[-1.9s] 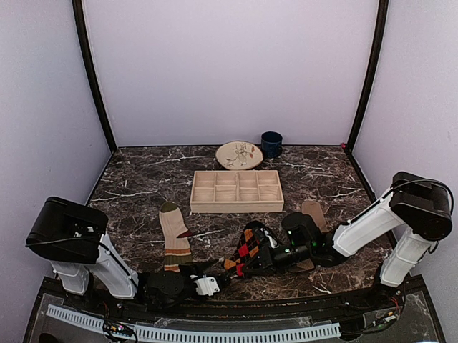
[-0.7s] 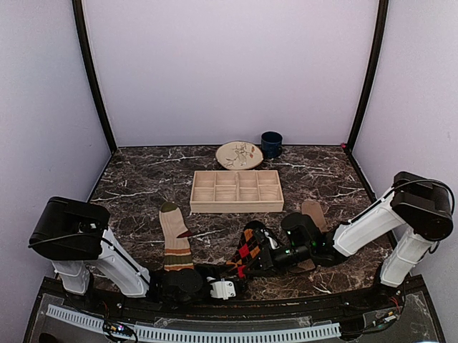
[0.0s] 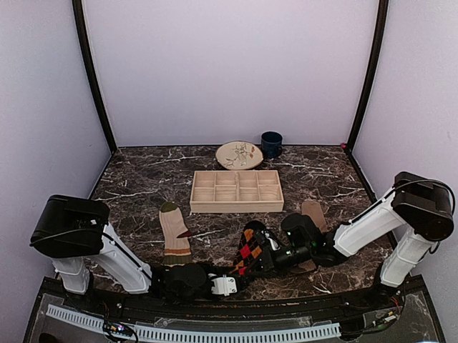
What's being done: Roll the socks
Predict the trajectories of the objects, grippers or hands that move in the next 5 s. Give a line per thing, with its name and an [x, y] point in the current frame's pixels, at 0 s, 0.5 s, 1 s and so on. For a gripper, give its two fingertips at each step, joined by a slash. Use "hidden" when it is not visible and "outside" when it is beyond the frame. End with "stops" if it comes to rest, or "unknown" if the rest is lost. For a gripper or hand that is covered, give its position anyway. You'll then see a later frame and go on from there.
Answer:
black red orange argyle sock: [248, 251] [253, 251] [256, 252] [257, 252] [257, 252] [257, 252] [257, 254] stops
robot's left gripper: [234, 266]/[236, 274] [244, 271]/[245, 274] [245, 276]/[246, 279] [245, 275]/[245, 278] [244, 270]/[244, 273] [244, 272]/[244, 275] [243, 274]/[243, 277] stops
robot's right gripper: [245, 274]/[246, 274] [249, 271]/[254, 272] [260, 264]/[268, 262] [267, 258]/[274, 253] [263, 275]/[270, 266] [254, 286]/[262, 273] [252, 288]/[260, 271] [248, 285]/[256, 268] [249, 286]/[256, 269] [249, 283]/[254, 272] [250, 281]/[251, 278]

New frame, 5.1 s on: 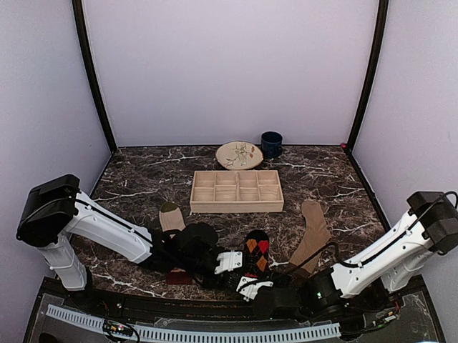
black red orange argyle sock: [255, 257] [258, 259] [257, 261] [255, 266] [254, 270] [253, 274] [254, 276] [253, 276] [254, 268] [255, 260] [249, 247]
robot's left gripper: [241, 272]/[241, 278] [241, 263]/[242, 272] [233, 261]/[234, 269] [227, 255]/[228, 262] [230, 265]/[231, 269] [239, 274]/[239, 279] [252, 280]/[252, 283] [256, 266]/[256, 267] [255, 261]/[255, 262] [252, 250]/[252, 250] [244, 234]/[244, 235]
robot's right gripper: [250, 282]/[251, 279] [251, 284]/[252, 282] [254, 280]/[255, 279] [251, 288]/[252, 287] [248, 296]/[249, 295] [249, 300]/[250, 299] [251, 300]/[252, 299] [254, 296]/[256, 296] [257, 295]/[258, 295] [257, 282]/[259, 282] [250, 272]/[251, 271]

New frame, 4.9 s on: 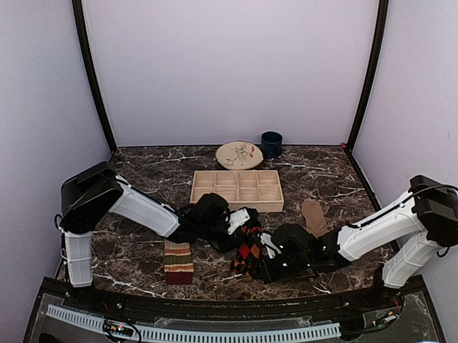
robot's left gripper: [245, 236]/[245, 237] [242, 230]/[243, 231] [233, 221]/[237, 227] [238, 239]/[240, 245] [230, 252]/[235, 264] [229, 259]/[232, 271] [237, 266]/[238, 275] [239, 262]/[242, 271] [241, 262]/[243, 272] [242, 261]/[244, 271] [244, 260]/[247, 271]

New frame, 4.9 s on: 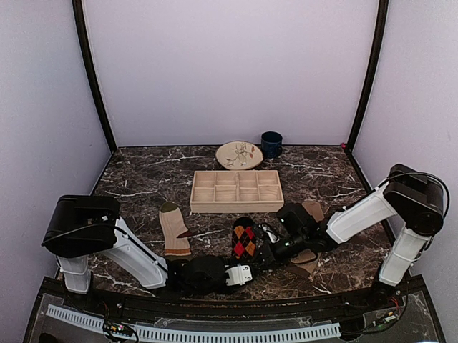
black red orange argyle sock: [244, 243] [244, 242] [244, 242] [244, 241] [245, 240] [247, 240] [250, 239] [254, 241] [257, 245] stops
robot's left gripper: [244, 260]/[247, 271] [244, 260]/[248, 272] [243, 261]/[247, 273] [244, 264]/[246, 271] [248, 264]/[249, 268] [255, 262]/[256, 266] [256, 265]/[257, 268] [256, 268]/[257, 270] [255, 268]/[255, 270] [252, 271]/[252, 273] [249, 272]/[250, 274]
robot's right gripper: [248, 268]/[250, 268] [249, 267]/[251, 267] [249, 266]/[251, 267] [250, 266]/[251, 267] [250, 265]/[254, 266] [257, 261]/[263, 260] [263, 252]/[270, 250] [277, 241]/[285, 238] [275, 254]/[284, 247] [266, 269]/[274, 259] [253, 283]/[261, 270]

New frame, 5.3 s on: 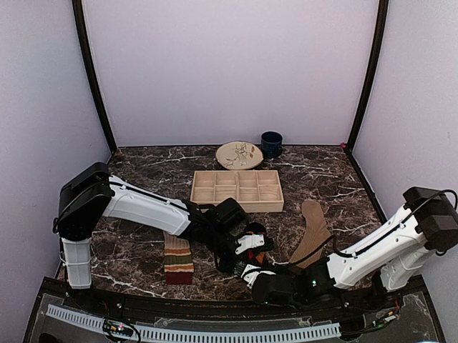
robot's left gripper: [249, 273]/[249, 274] [248, 272]/[248, 274] [248, 272]/[248, 273] [247, 269]/[247, 270] [245, 267]/[245, 270] [241, 261]/[242, 267] [236, 246]/[240, 254] [234, 245]/[238, 255] [229, 250]/[233, 260] [237, 252]/[240, 263] [249, 246]/[253, 257]
robot's right gripper: [253, 286]/[261, 271] [252, 283]/[259, 269] [251, 281]/[258, 268] [252, 275]/[255, 269] [251, 273]/[252, 271] [247, 274]/[247, 274] [246, 274]/[246, 274] [259, 263]/[260, 263] [256, 269]/[256, 268] stops

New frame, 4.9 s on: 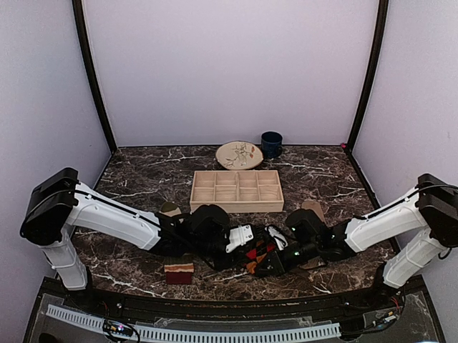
robot's left gripper: [246, 248]/[249, 259] [250, 250]/[252, 262] [250, 252]/[253, 263] stops
robot's right gripper: [256, 270]/[256, 270] [256, 272]/[256, 272] [257, 271]/[257, 271] [258, 272]/[258, 272] [256, 271]/[260, 269] [261, 265]/[267, 264] [273, 254]/[280, 252] [276, 252]/[284, 247] [261, 265]/[271, 254] [254, 274]/[264, 259] [253, 272]/[262, 257]

